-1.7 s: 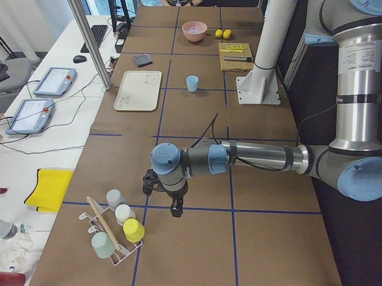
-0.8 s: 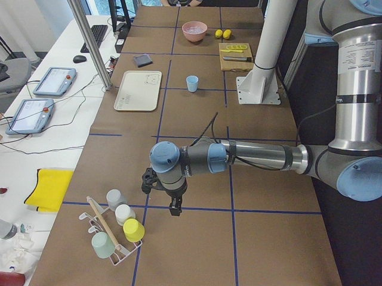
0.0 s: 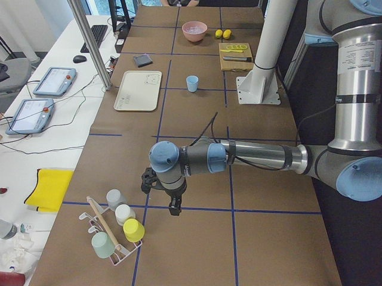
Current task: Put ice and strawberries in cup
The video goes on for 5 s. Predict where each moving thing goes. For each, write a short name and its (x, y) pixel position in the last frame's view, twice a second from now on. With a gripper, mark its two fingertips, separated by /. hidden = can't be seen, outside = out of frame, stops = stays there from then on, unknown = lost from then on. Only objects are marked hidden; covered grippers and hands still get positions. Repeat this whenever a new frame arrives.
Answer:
robot's right gripper: outside outside (194, 5)/(191, 1) (194, 13)/(191, 9) (193, 16)/(191, 12) (192, 19)/(190, 14) (191, 21)/(189, 17) (191, 26)/(189, 21) (192, 28)/(190, 24) (193, 30)/(191, 26) (192, 30)/(191, 28)

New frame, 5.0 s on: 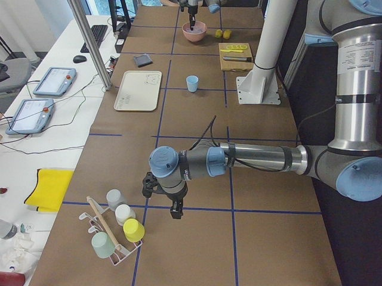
clear ice cube: (192, 30) (188, 27) (185, 24) (183, 25) (185, 38) (187, 51) (191, 65) (194, 79) hidden hidden hidden
robot's right gripper: (192, 30)/(191, 28) (189, 24)/(189, 23) (184, 18)/(183, 17) (182, 26)/(182, 25) (184, 40)/(184, 38) (190, 58)/(189, 56) (194, 73)/(193, 71) (194, 78)/(194, 75) (192, 78)/(191, 75) (192, 78)/(191, 74) (192, 77)/(191, 68)

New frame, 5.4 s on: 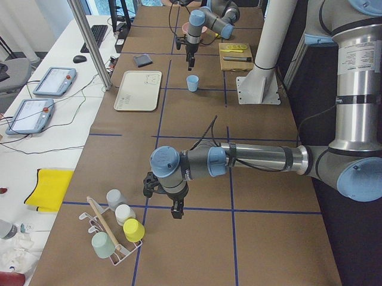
robot's right gripper: (187, 63)/(185, 55) (183, 43)/(179, 36) (186, 29)/(181, 24) (193, 24)/(188, 19) (196, 23)/(192, 18) (195, 25)/(191, 20) (195, 27)/(192, 23) (197, 28)/(194, 24) stops

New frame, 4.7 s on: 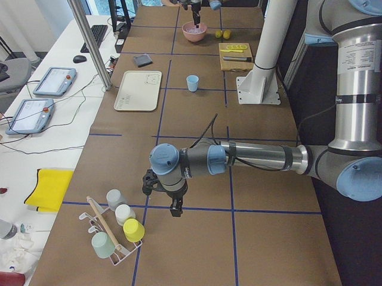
clear ice cube: (197, 29) (197, 29) (197, 29) (196, 26) (194, 22) (192, 30) (189, 39) (188, 50) (190, 61) (193, 73) hidden
robot's right gripper: (198, 28)/(196, 25) (198, 28)/(196, 26) (198, 29)/(196, 26) (197, 27)/(196, 26) (194, 21)/(193, 20) (189, 21)/(188, 20) (186, 35)/(185, 34) (190, 53)/(190, 51) (193, 68)/(193, 66) (193, 75)/(193, 73) (193, 77)/(193, 71)

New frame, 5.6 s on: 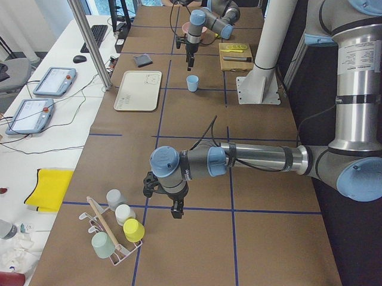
robot's right gripper: (189, 72)/(188, 64) (189, 54)/(186, 47) (188, 39)/(185, 32) (190, 28)/(187, 22) (195, 25)/(191, 20) (193, 29)/(189, 24) (194, 31)/(191, 26) (196, 32)/(193, 28) (197, 33)/(194, 29) (196, 33)/(195, 31) (195, 31)/(193, 29)

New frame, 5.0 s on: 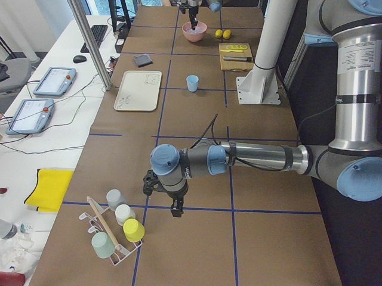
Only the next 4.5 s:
clear ice cube: (193, 30) (186, 24) (186, 33) (187, 44) (190, 57) (195, 72) hidden hidden hidden hidden
robot's right gripper: (194, 31)/(193, 29) (186, 24)/(185, 22) (181, 28)/(180, 26) (184, 41)/(183, 39) (189, 56)/(188, 54) (194, 71)/(194, 68) (194, 75)/(193, 73) (193, 77)/(192, 74) (194, 77)/(191, 69) (184, 61)/(181, 53)

